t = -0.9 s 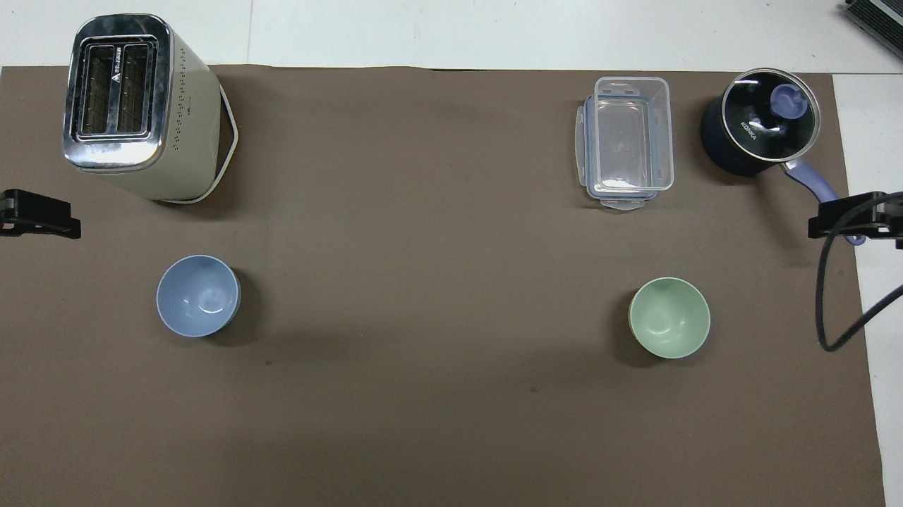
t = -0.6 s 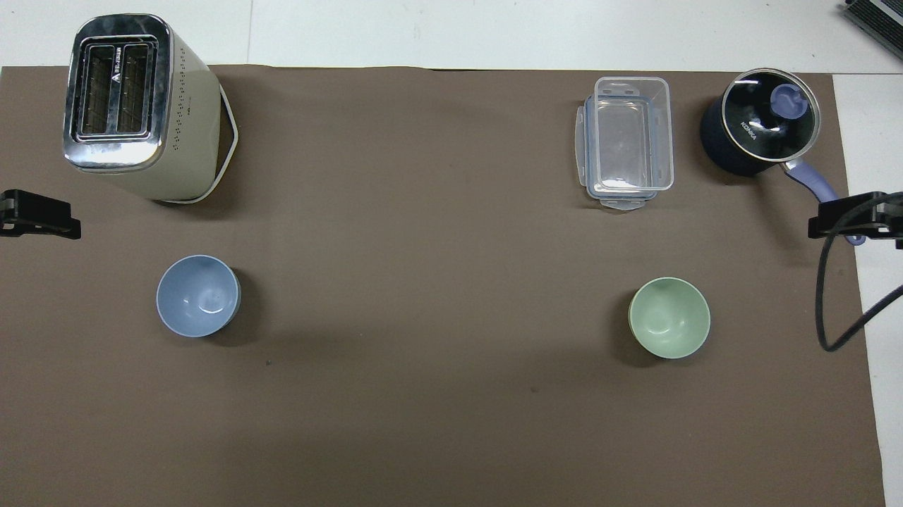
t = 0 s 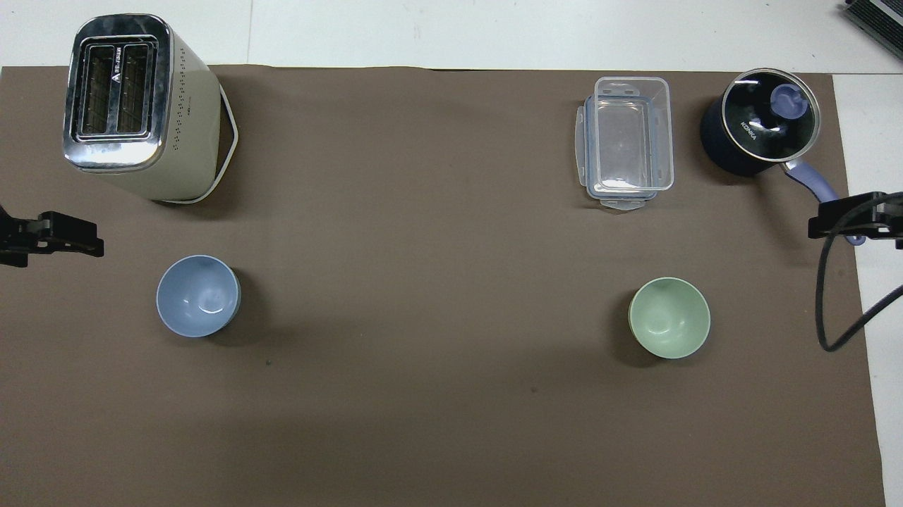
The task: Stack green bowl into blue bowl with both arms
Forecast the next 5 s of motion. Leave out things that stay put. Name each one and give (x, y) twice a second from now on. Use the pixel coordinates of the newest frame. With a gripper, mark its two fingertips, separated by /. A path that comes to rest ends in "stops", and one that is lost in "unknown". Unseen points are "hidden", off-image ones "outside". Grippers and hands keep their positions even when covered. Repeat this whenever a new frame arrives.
blue bowl: (198, 296) (198, 296) (198, 296) (207, 303) (212, 302) (252, 306) (358, 332) (391, 316) stops
robot's left gripper: (99, 250)/(27, 260) (144, 286)/(81, 289) (179, 313)/(122, 316) (197, 334)/(166, 334) (169, 320)/(167, 320) (206, 314)/(204, 314) (332, 341)/(330, 341) (359, 347)/(348, 346) (352, 287)/(298, 292) (243, 255)/(183, 255) (136, 253)/(64, 249)
robot's right gripper: (897, 240)/(815, 230) (894, 254)/(812, 244) (898, 254)/(815, 243) (898, 250)/(816, 240) (898, 249)/(815, 239) (898, 249)/(815, 239) (898, 249)/(816, 239) (900, 250)/(817, 239) (896, 252)/(815, 241) (838, 267)/(767, 258) (770, 296)/(712, 289)

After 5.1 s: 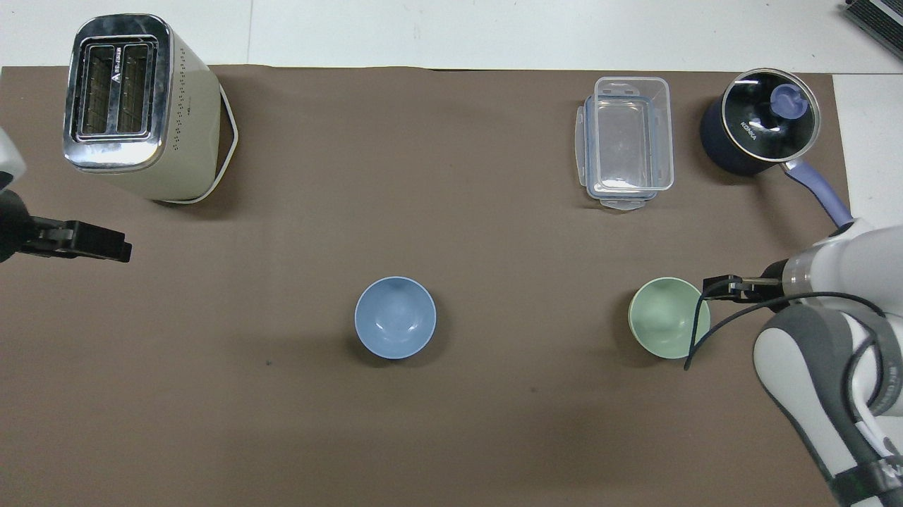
green bowl: (669, 317) (669, 317) (669, 317) (647, 313) (560, 296) (444, 284) (396, 301) (396, 317) stops
robot's left gripper: (127, 253)/(52, 249) (79, 255)/outside stops
robot's right gripper: (765, 299)/(708, 293) (741, 323)/(689, 319) (718, 324)/(690, 322) (695, 317)/(693, 317) (603, 301)/(601, 300) (475, 284)/(473, 284) (440, 311)/(437, 310) (439, 328)/(437, 327) (442, 326)/(435, 324) (467, 314)/(430, 303) (593, 282)/(533, 261)

